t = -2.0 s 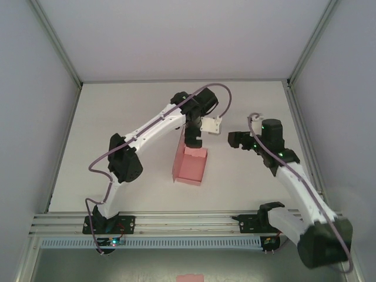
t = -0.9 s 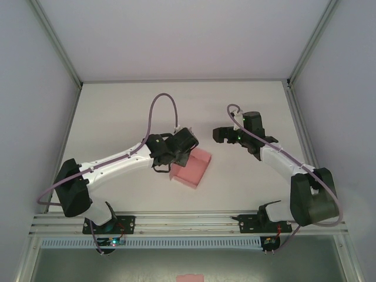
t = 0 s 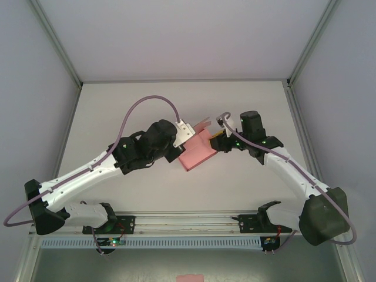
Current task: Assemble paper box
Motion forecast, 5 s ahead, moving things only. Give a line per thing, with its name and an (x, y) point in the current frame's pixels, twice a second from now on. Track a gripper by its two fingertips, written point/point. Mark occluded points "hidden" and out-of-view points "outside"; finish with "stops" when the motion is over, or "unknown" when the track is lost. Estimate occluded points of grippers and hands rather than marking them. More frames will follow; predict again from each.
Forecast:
pink paper box: (194, 146) (193, 146) (186, 137) (186, 138) (186, 139) (187, 141) (191, 144) (194, 145) (201, 141) (200, 129) (186, 128)
left gripper: (183, 147)/(184, 146) (184, 149)/(186, 147) (179, 140)/(180, 139) (177, 139)/(179, 138) (176, 138)/(178, 137) (176, 138)/(178, 136) (180, 140)/(181, 138) (182, 141)/(184, 139) (175, 139)/(177, 137) (153, 131)/(153, 127) (167, 133)/(167, 130)
right gripper: (211, 142)/(220, 131) (209, 143)/(214, 134) (197, 143)/(201, 133) (198, 140)/(208, 127) (199, 138)/(215, 121) (202, 138)/(221, 120) (213, 144)/(221, 134) (213, 143)/(216, 138) (218, 139)/(220, 136) (212, 125)/(214, 121) (196, 123)/(199, 119)

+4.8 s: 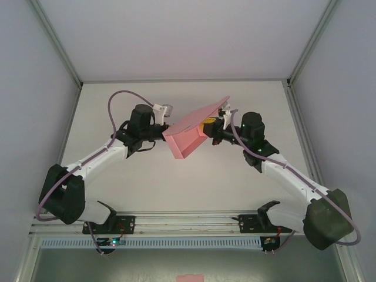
pink paper box: (193, 127) (177, 128) (186, 128) (194, 129) (198, 136) (199, 141) (200, 143) (200, 145) (200, 145) (199, 141) (198, 137)
left gripper: (169, 134)/(169, 131) (163, 132)/(163, 129) (168, 134)/(167, 131) (173, 137)/(172, 134) (172, 139)/(172, 136) (166, 145)/(166, 142) (158, 155)/(158, 152) (171, 153)/(172, 150) (183, 140)/(184, 137) (183, 134)/(185, 132) (186, 130)/(187, 128)
right gripper: (202, 124)/(205, 119) (188, 123)/(190, 119) (196, 128)/(198, 125) (204, 134)/(206, 130) (207, 136)/(209, 132) (206, 140)/(208, 137) (207, 147)/(209, 145) (214, 148)/(216, 145) (214, 140)/(217, 137) (215, 138)/(217, 135) (212, 135)/(214, 133)

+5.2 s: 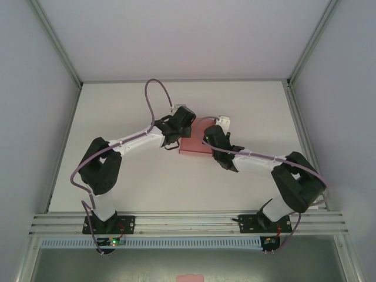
pink paper box: (197, 136) (195, 137) (192, 148) (189, 157) (185, 161) (184, 161) (187, 159) (189, 158) (189, 157) (184, 162) (180, 163)
left gripper: (186, 130)/(187, 127) (183, 136)/(184, 134) (179, 145)/(179, 142) (174, 153)/(174, 150) (171, 158)/(169, 155) (173, 158)/(171, 155) (174, 157)/(173, 154) (176, 155)/(175, 152) (174, 154)/(173, 151) (170, 156)/(168, 153) (164, 156)/(163, 153)
right gripper: (210, 135)/(212, 133) (207, 139)/(210, 136) (204, 145)/(206, 142) (200, 151)/(202, 148) (196, 158)/(199, 156) (195, 165)/(198, 162) (197, 161)/(199, 158) (199, 157)/(200, 154) (204, 152)/(204, 149) (201, 157)/(199, 152) (197, 158)/(192, 151)

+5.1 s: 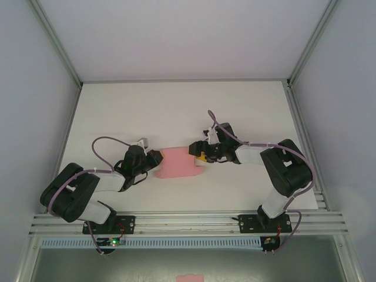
pink paper box: (179, 163) (178, 164) (178, 163) (186, 150) (192, 145) (195, 143) (192, 146) (188, 155) stops
left gripper: (163, 156)/(162, 153) (163, 158)/(161, 155) (163, 157)/(161, 154) (169, 143)/(156, 138) (181, 149)/(174, 140) (187, 156)/(188, 145) (182, 158)/(184, 146) (176, 162)/(178, 149) (178, 161)/(180, 149) stops
right gripper: (197, 158)/(190, 150) (200, 160)/(191, 152) (196, 163)/(187, 156) (204, 155)/(195, 147) (210, 151)/(203, 141) (213, 150)/(207, 137) (214, 145)/(214, 133) (214, 138)/(224, 129) (207, 145)/(212, 139) (204, 146)/(207, 143) (203, 146)/(206, 143)

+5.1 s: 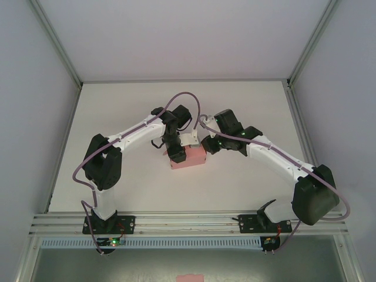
pink paper box: (187, 156) (187, 156) (187, 156) (186, 155) (184, 155) (183, 155) (183, 155) (182, 154) (180, 152) stops
left gripper: (179, 160)/(180, 148) (179, 160)/(180, 148) (179, 159)/(180, 147) (181, 159)/(181, 147) (183, 155)/(183, 147) (170, 160)/(171, 157) (167, 160)/(169, 157) (166, 155)/(168, 152) (163, 148)/(164, 145) stops
right gripper: (203, 146)/(206, 143) (206, 149)/(207, 146) (204, 149)/(204, 146) (204, 152)/(204, 148) (201, 151)/(201, 148) (199, 151)/(198, 147) (199, 151)/(198, 147) (198, 151)/(197, 147) stops

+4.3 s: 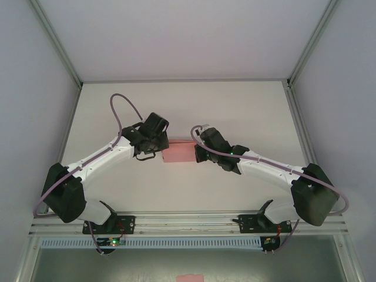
pink paper box: (179, 151) (178, 150) (177, 150) (180, 152) (182, 150) (182, 149) (182, 148) (182, 148) (185, 145) (187, 142) (187, 141)
left gripper: (163, 146)/(163, 144) (162, 146)/(163, 143) (162, 146)/(162, 143) (165, 152)/(166, 149) (167, 152)/(168, 149) (169, 152)/(169, 149) (173, 159)/(173, 156) (170, 145)/(169, 142) (171, 142)/(170, 140) (173, 140)/(172, 138) (169, 135)/(168, 132)
right gripper: (196, 152)/(196, 148) (195, 152)/(195, 147) (194, 151)/(194, 147) (194, 154)/(194, 150) (193, 145)/(193, 142) (192, 147)/(192, 145) (196, 147)/(196, 145) (196, 147)/(196, 145) (199, 146)/(199, 143) (202, 145)/(202, 142) (198, 144)/(198, 141)

